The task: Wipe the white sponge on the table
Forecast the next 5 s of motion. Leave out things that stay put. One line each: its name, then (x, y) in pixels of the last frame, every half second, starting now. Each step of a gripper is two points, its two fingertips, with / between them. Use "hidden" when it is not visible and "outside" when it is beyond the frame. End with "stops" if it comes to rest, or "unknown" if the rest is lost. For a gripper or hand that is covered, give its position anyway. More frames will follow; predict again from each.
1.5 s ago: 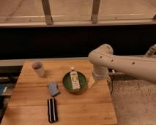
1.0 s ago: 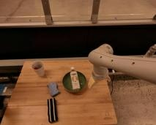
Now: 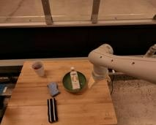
robot's right gripper: (90, 87)/(106, 80) (90, 87)/(106, 80) (90, 87)/(106, 79) (78, 83)/(92, 73) (61, 85)/(73, 72) (59, 86)/(71, 73) (61, 88)/(73, 75) (53, 87)/(64, 74) (49, 87)/(58, 74) (48, 88)/(57, 74) (46, 89)/(55, 76)

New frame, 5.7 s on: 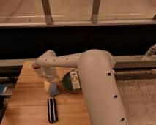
blue-gray sponge: (53, 89) (53, 89) (53, 89) (52, 91) (51, 93) (49, 90) (50, 85) (54, 80) (52, 82) (46, 90) (48, 95)
black and white striped cloth: (52, 110) (52, 110) (52, 110) (52, 110) (53, 115) (53, 117) stops
robot's right gripper: (47, 92)/(55, 79) (47, 93)/(56, 82) (47, 94)/(55, 83) (48, 90)/(50, 87) (48, 88)/(49, 87) (46, 84)/(47, 83) (47, 79)/(47, 78) (54, 72)/(54, 72) (51, 74)/(52, 74) (42, 84)/(42, 83) (43, 90)/(43, 89)

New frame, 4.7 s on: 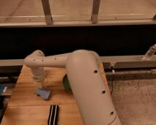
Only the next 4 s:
blue-gray sponge: (43, 93) (51, 96) (57, 89) (51, 87) (44, 93) (47, 97) (53, 93) (55, 86) (46, 90)
robot's right gripper: (40, 87)/(40, 86) (47, 89)/(48, 88) (55, 82)/(55, 81) (49, 80)/(49, 79) (40, 87)/(40, 86) (43, 93)/(43, 92) (53, 86)/(54, 85) (53, 80)/(54, 79) (43, 83)/(43, 83)

